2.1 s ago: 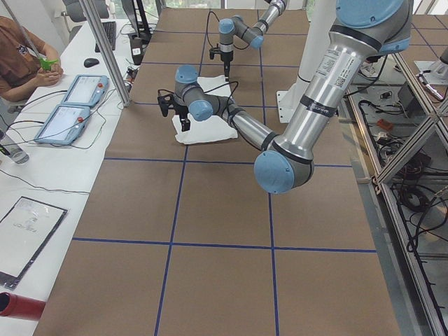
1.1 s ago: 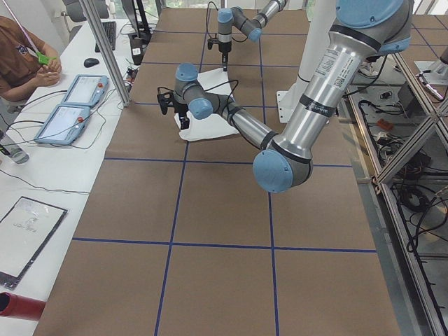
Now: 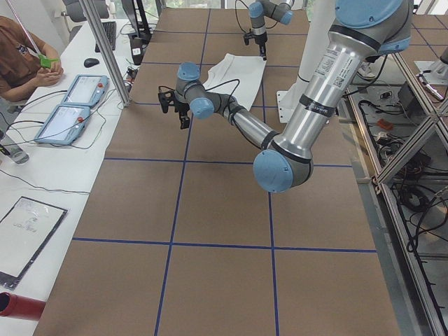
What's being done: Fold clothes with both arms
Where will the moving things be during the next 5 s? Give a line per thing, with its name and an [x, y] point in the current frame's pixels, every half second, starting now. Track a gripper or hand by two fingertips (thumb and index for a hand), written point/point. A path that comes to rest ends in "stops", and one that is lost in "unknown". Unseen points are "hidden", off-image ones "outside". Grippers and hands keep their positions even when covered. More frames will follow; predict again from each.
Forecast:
white folded garment: [234, 84] [249, 81] [254, 81] [254, 81] [254, 81] [254, 81] [254, 81] [254, 81] [254, 81] [251, 82] [247, 84]
green-handled reacher stick: [30, 39] [27, 38] [28, 38] [31, 38] [34, 39] [34, 39] [34, 39] [36, 39] [40, 40] [34, 42] [29, 45]
robot's left gripper: [182, 129]/[177, 113] [183, 129]/[178, 113] [185, 128]/[181, 113] [195, 121]/[191, 106] [221, 111]/[214, 98] [245, 106]/[237, 95] [254, 109]/[246, 99] [255, 111]/[248, 101] [254, 109]/[249, 103] [251, 107]/[250, 106] [242, 105]/[242, 105]
robot's right gripper: [267, 60]/[267, 60] [290, 64]/[290, 63] [291, 68]/[291, 64] [260, 64]/[263, 59] [235, 50]/[238, 46] [230, 47]/[233, 43] stops

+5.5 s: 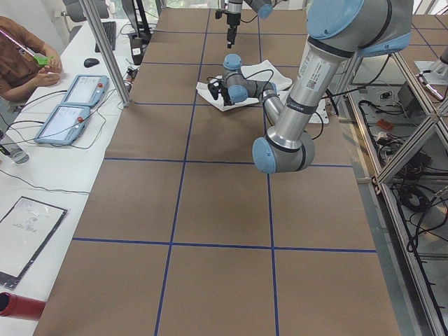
white folded garment: [244, 86] [230, 91] [217, 96] [204, 101] [199, 102] stops
green-handled reacher stick: [22, 48] [24, 44] [26, 41] [28, 38] [27, 40] [27, 39] [28, 39] [28, 38] stops
robot's left gripper: [221, 106]/[221, 105] [191, 109]/[191, 109] [168, 105]/[168, 105] [158, 101]/[158, 101] [155, 106]/[155, 94] [160, 115]/[159, 100] [171, 120]/[171, 105] [183, 123]/[183, 108] [186, 127]/[186, 111] stops
robot's right gripper: [229, 49]/[232, 45] [229, 49]/[232, 46] [229, 50]/[232, 46] [227, 50]/[230, 46] [225, 50]/[228, 47] [224, 56]/[225, 52] [225, 63]/[225, 56] [233, 76]/[230, 67] [240, 87]/[236, 77] [241, 94]/[236, 84] [240, 95]/[236, 85]

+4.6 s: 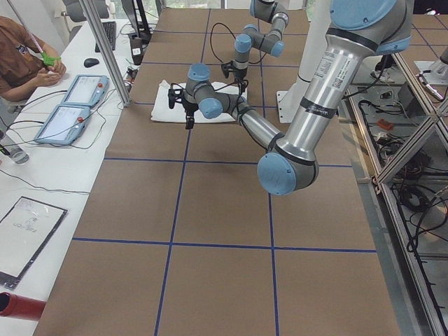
robot's left gripper: [187, 129]/[187, 113] [188, 128]/[187, 113] [189, 128]/[188, 112] [190, 127]/[189, 112] [191, 127]/[190, 112] [193, 124]/[192, 109] [195, 121]/[194, 106] [195, 120]/[194, 105] [195, 121]/[194, 106] stops
robot's right gripper: [241, 95]/[236, 84] [240, 95]/[236, 85] [241, 95]/[236, 84] [241, 95]/[237, 84] [240, 94]/[236, 83] [237, 88]/[233, 77] [237, 80]/[233, 69] [228, 78]/[225, 68] [215, 86]/[212, 75] [212, 90]/[209, 80] [212, 91]/[209, 80]

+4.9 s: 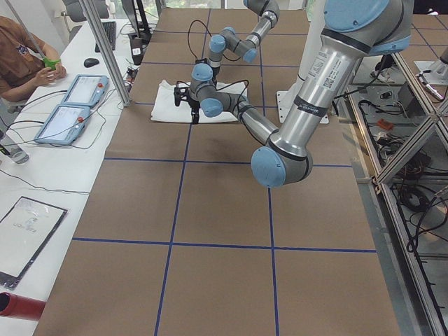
robot's left gripper: [193, 124]/[192, 109] [193, 124]/[192, 109] [194, 122]/[193, 108] [200, 121]/[198, 106] [227, 117]/[221, 103] [243, 120]/[236, 108] [243, 120]/[238, 110] [240, 114]/[240, 114] [241, 111]/[240, 111] [241, 110]/[241, 109] [242, 108]/[242, 107]
robot's right gripper: [212, 91]/[209, 80] [211, 87]/[208, 76] [208, 73]/[205, 63] [209, 70]/[206, 61] [217, 66]/[215, 58] [220, 66]/[219, 58] [221, 66]/[219, 58] [221, 66]/[219, 59] [227, 72]/[228, 65] [234, 79]/[238, 71] [241, 85]/[247, 77]

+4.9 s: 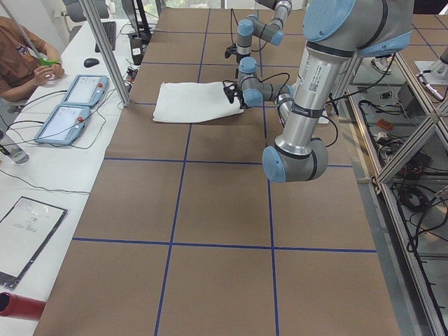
robot's right gripper: [239, 84]/[244, 76] [245, 88]/[251, 80] [246, 90]/[252, 81] [248, 91]/[254, 82] [247, 91]/[254, 82] stops

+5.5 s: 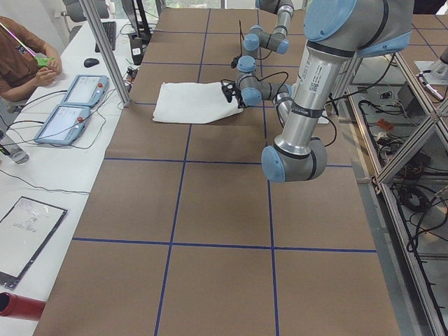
white folded garment: [199, 102] [199, 102] [199, 102] [199, 101] [202, 102] [211, 104] [220, 106] [216, 107] [209, 107] [203, 109] [198, 111]
green-handled reacher stick: [22, 45] [25, 42] [27, 39] [26, 38] [24, 40] [23, 41] [23, 42] [24, 41] [25, 40] [26, 34] [28, 25]
hand on the left: [48, 69]/[56, 72] [48, 69]/[56, 72] [48, 69]/[56, 73] [49, 69]/[56, 73] [49, 68]/[57, 73] [49, 68]/[56, 73] [48, 69]/[56, 73] [47, 71]/[55, 75] [46, 73]/[53, 78] [45, 78]/[51, 83] [43, 84]/[48, 89]
hand on the right: [51, 60]/[50, 67] [52, 61]/[51, 68] [53, 62]/[53, 69] [53, 62]/[52, 69] [52, 60]/[50, 67] [51, 60]/[50, 67] [51, 60]/[49, 67] [52, 62]/[50, 69] [52, 63]/[51, 70] [50, 54]/[46, 61] [46, 41]/[38, 47]
robot's left gripper: [240, 108]/[239, 107] [240, 108]/[239, 107] [240, 108]/[239, 107] [240, 107]/[239, 107] [243, 102]/[243, 102] [259, 96]/[258, 95] [264, 96]/[264, 95] [237, 95]/[236, 95] [206, 101]/[206, 100] [190, 103]/[190, 102] [182, 107]/[182, 107]
robot's right gripper: [245, 92]/[250, 86] [244, 92]/[248, 87] [245, 90]/[246, 89] [245, 89]/[245, 89] [247, 86]/[247, 86] [259, 81]/[259, 81] [264, 79]/[264, 79] [243, 76]/[243, 76] [213, 76]/[213, 76] [196, 82]/[196, 82] [193, 83]/[193, 83]

